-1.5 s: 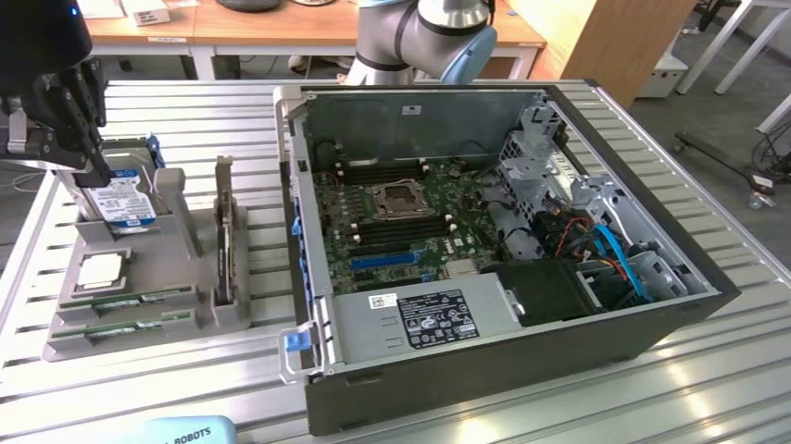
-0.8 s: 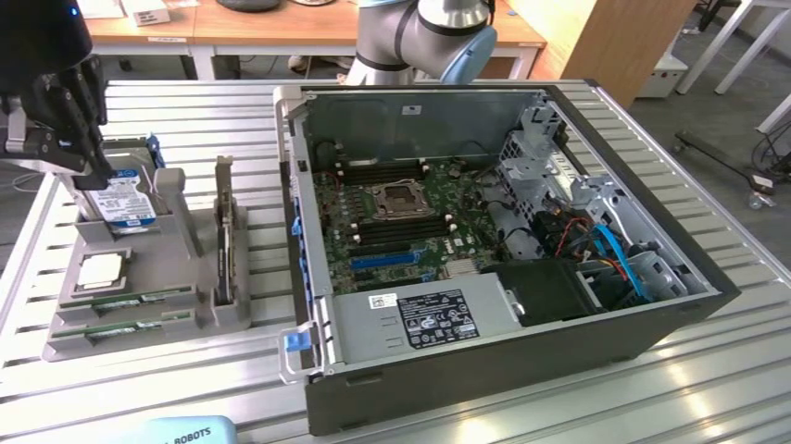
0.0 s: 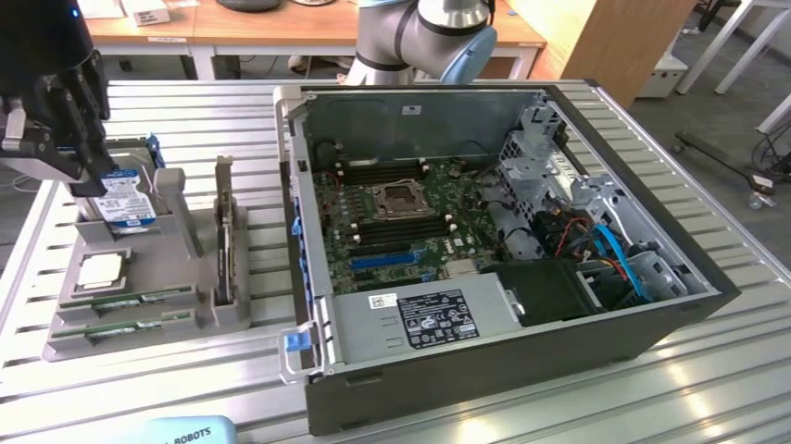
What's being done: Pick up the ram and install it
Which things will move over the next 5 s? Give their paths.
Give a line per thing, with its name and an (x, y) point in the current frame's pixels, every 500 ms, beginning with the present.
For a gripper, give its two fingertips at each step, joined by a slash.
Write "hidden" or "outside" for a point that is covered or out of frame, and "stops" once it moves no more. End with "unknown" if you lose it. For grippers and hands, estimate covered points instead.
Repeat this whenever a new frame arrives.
gripper: (101, 172)/(92, 192) (105, 179)/(96, 199) (108, 185)/(100, 205) (110, 188)/(101, 208) (110, 188)/(101, 208) (109, 191)/(100, 212) (109, 192)/(100, 212) (110, 194)/(101, 214) (111, 196)/(103, 217) stops

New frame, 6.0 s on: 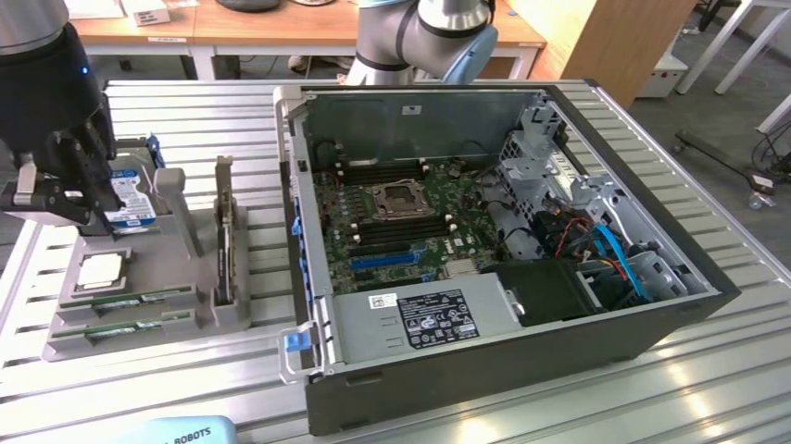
gripper: (108, 209)/(99, 231) (108, 211)/(100, 232) (111, 216)/(103, 238) (114, 221)/(106, 243) (117, 226)/(109, 247) (118, 229)/(110, 250) (120, 232)/(112, 253) (121, 234)/(113, 255) (122, 236)/(115, 257) stops

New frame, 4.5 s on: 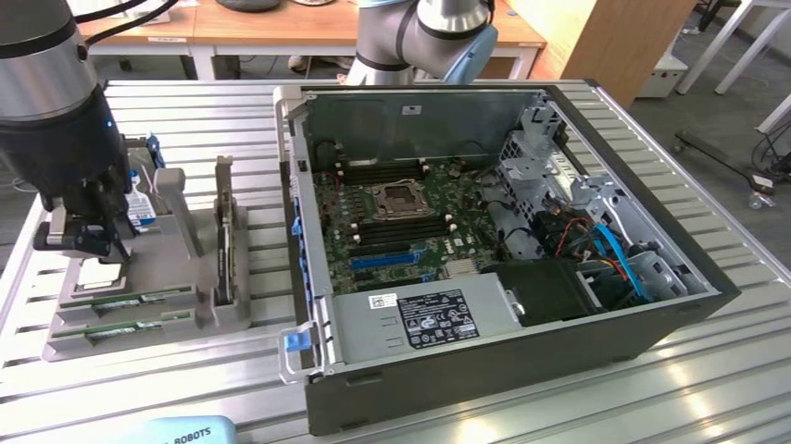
gripper: (123, 238)/(116, 259) (124, 239)/(117, 260) (125, 242)/(118, 263) (127, 245)/(119, 266) (128, 247)/(121, 268) (129, 250)/(122, 270) (131, 253)/(124, 274) (133, 257)/(126, 277) (133, 258)/(127, 278) (132, 261)/(126, 282) (131, 267)/(124, 288)

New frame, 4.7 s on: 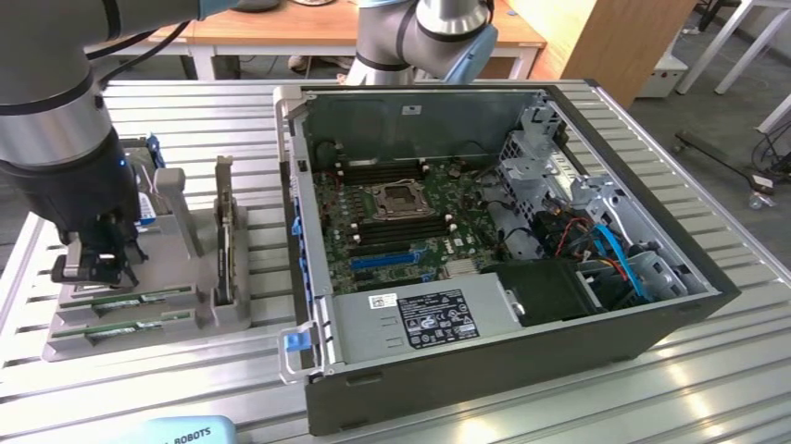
gripper: (132, 263)/(125, 284) (131, 268)/(124, 290) (131, 269)/(124, 290) (133, 271)/(126, 292) (135, 275)/(128, 296) (136, 277)/(130, 298) (136, 278)/(130, 299) (135, 281)/(129, 302) (137, 283)/(130, 305) (138, 286)/(132, 307) (140, 289)/(134, 310)

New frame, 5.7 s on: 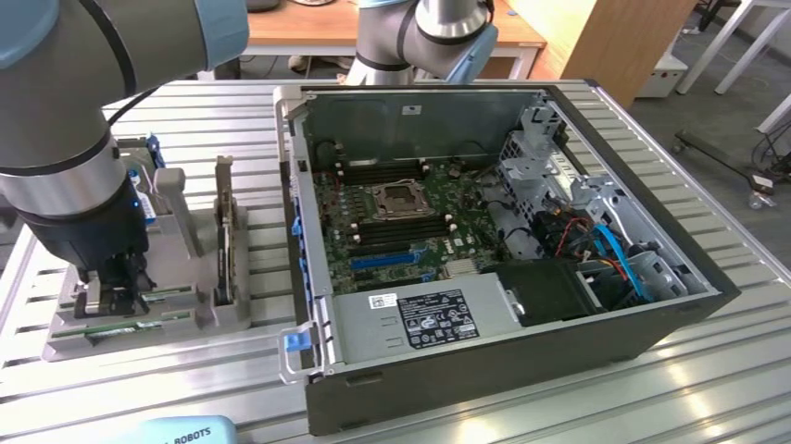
gripper: (141, 292)/(136, 313) (141, 293)/(137, 314) (140, 296)/(137, 317) (141, 298)/(138, 319) (143, 301)/(140, 322) (144, 303)/(141, 324) (144, 305)/(141, 326) stops

